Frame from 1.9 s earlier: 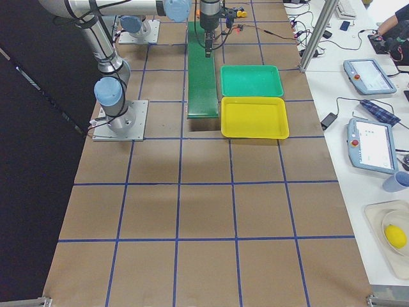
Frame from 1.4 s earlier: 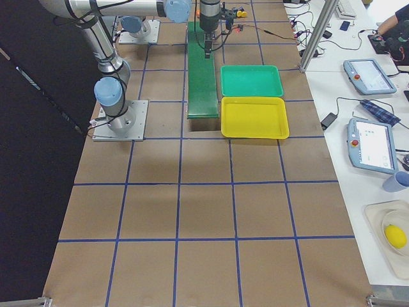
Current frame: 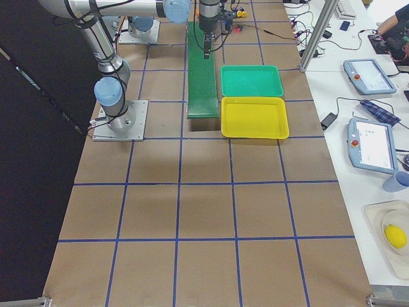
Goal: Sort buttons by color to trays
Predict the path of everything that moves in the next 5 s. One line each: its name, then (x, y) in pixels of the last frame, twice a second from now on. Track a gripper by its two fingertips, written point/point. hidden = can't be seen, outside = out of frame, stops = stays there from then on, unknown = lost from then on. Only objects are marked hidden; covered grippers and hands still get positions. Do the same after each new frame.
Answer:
robot's left gripper: (220, 16)/(218, 22) (217, 19)/(215, 24) (216, 12)/(215, 14) (216, 9)/(212, 12) (213, 21)/(206, 22) (208, 27)/(202, 28) (211, 23)/(201, 27) (220, 5)/(212, 9) (222, 3)/(215, 7) (210, 13)/(204, 17) (205, 16)/(200, 20)

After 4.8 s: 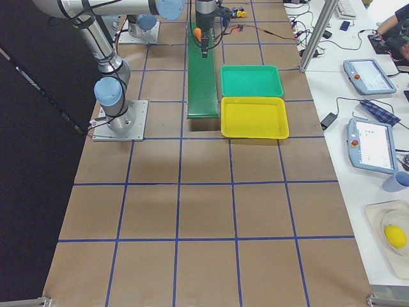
plain orange cylinder: (200, 36) (200, 38) (200, 40) (201, 42) (201, 44) (201, 46) (201, 48) (201, 50) (201, 52) (201, 55) (201, 57)
robot's left gripper: (206, 16)/(200, 20) (205, 15)/(202, 18) (208, 12)/(203, 14) (206, 23)/(200, 24) (211, 16)/(201, 21) outside/(215, 5) outside/(222, 5) (222, 9)/(223, 15) (221, 8)/(221, 11) (213, 8)/(213, 10) (201, 21)/(202, 24)
robot's right gripper: (205, 46)/(204, 58) (201, 53)/(200, 65) (199, 53)/(198, 66) (197, 50)/(196, 62) stops

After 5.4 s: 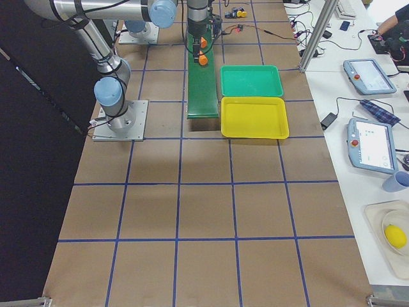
plain orange cylinder: (201, 58) (201, 60) (201, 62) (201, 64) (201, 66) (201, 68) (201, 70) (201, 72) (201, 74) (202, 77) (202, 79)
orange cylinder with white print: (201, 42) (201, 43) (201, 45) (201, 47) (201, 48) (201, 50) (201, 53) (201, 54) (201, 56) (201, 59) (201, 61)
green push button: hidden hidden hidden (205, 31) (205, 33) (205, 35) (205, 37) (205, 38) (205, 40) (205, 42) (205, 44)
robot's left gripper: (206, 18)/(208, 23) (225, 5)/(228, 11) (231, 6)/(233, 12) (230, 12)/(232, 17) (229, 15)/(230, 18) (221, 15)/(223, 17) (210, 19)/(211, 23) (202, 26)/(204, 30) (216, 9)/(219, 15) (233, 2)/(233, 8) (237, 6)/(233, 10)

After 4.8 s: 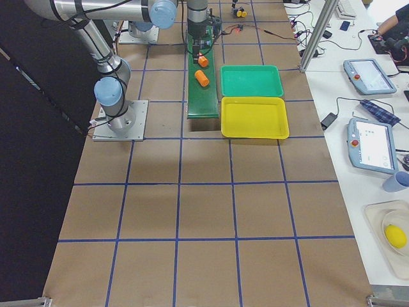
plain orange cylinder: (202, 79) (202, 81) (202, 83) (202, 85) (202, 88) (203, 90) (203, 92) (204, 94) (204, 96) (205, 99) (205, 102)
orange cylinder with white print: (201, 60) (202, 62) (202, 64) (202, 66) (202, 68) (202, 70) (202, 72) (202, 74) (202, 76) (202, 78) (202, 81)
green push button: (205, 44) (205, 45) (205, 47) (205, 49) (205, 51) (205, 53) (205, 55) (205, 57) (205, 60) (205, 62) (205, 64)
green push button: hidden hidden (204, 37) (204, 38) (204, 40) (204, 42) (204, 44) (204, 46) (204, 48) (204, 50) (204, 52)
robot's left gripper: (237, 3)/(234, 9) (239, 8)/(233, 12) (239, 12)/(233, 15) (229, 13)/(227, 14) (217, 10)/(217, 11) (207, 17)/(208, 19) (204, 24)/(205, 27) (208, 13)/(210, 20) outside/(234, 6) (248, 6)/(243, 10) (244, 12)/(239, 15)
robot's right gripper: (197, 51)/(196, 63) (197, 51)/(196, 64) (197, 51)/(196, 64) (199, 51)/(198, 64) (210, 53)/(209, 65) (213, 54)/(212, 66) (211, 57)/(211, 69) stops

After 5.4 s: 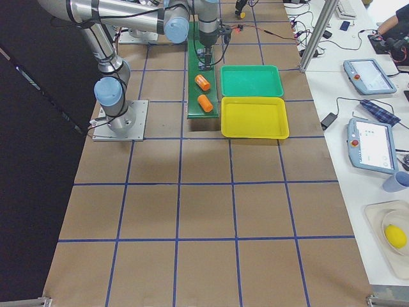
plain orange cylinder: (205, 104) (205, 106) (205, 109) (208, 116) (213, 128) (218, 140) stops
orange cylinder with white print: (203, 82) (203, 85) (203, 87) (203, 90) (203, 92) (203, 95) (203, 97) (203, 99) (204, 102) (204, 104) (208, 106)
green push button: (205, 66) (205, 68) (205, 70) (205, 72) (205, 74) (206, 76) (206, 77) (212, 75) (226, 71) (238, 77) (237, 85)
green push button: (204, 53) (204, 55) (204, 57) (204, 59) (204, 61) (204, 63) (204, 65) (204, 67) (204, 70) (204, 71) (204, 74)
yellow push button: (240, 14) hidden hidden hidden hidden (206, 19) hidden hidden hidden hidden hidden
robot's left gripper: (240, 14)/(237, 15) (230, 3)/(229, 5) (215, 5)/(216, 7) (203, 18)/(205, 21) (198, 25)/(200, 28) (201, 23)/(204, 28) (211, 11)/(215, 17) outside/(222, 1) outside outside outside
robot's right gripper: (209, 57)/(208, 70) (207, 59)/(206, 72) (205, 54)/(205, 68) (204, 57)/(203, 70) (203, 66)/(201, 79) (203, 69)/(201, 81) (205, 73)/(204, 82) (207, 73)/(207, 78) (227, 70)/(227, 75) (237, 76)/(237, 81) (233, 72)/(234, 83)

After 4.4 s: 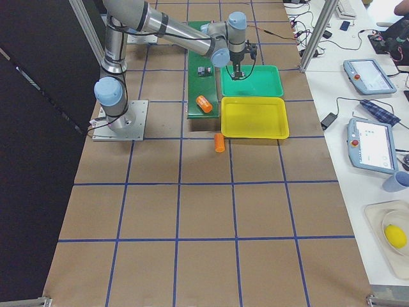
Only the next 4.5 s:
orange cylinder with white print: (204, 104) (207, 106) (211, 107) (213, 110) (212, 117) (207, 128) (203, 137) stops
green push button: (238, 75) (237, 83) stops
green push button: (204, 71) (204, 74) (204, 77) (205, 79) (207, 80) (221, 72) (233, 66) (238, 68) (241, 70) (241, 70)
yellow push button: hidden (206, 56) hidden hidden hidden hidden (208, 65) (208, 67) (208, 69) (208, 71)
robot's right gripper: (236, 75)/(237, 80) (235, 74)/(236, 84) (220, 67)/(220, 78) (208, 72)/(208, 84) (207, 79)/(206, 85) (218, 72)/(218, 78) (234, 63)/(234, 69) (236, 60)/(238, 70) (223, 61)/(224, 74) (212, 66)/(212, 79)

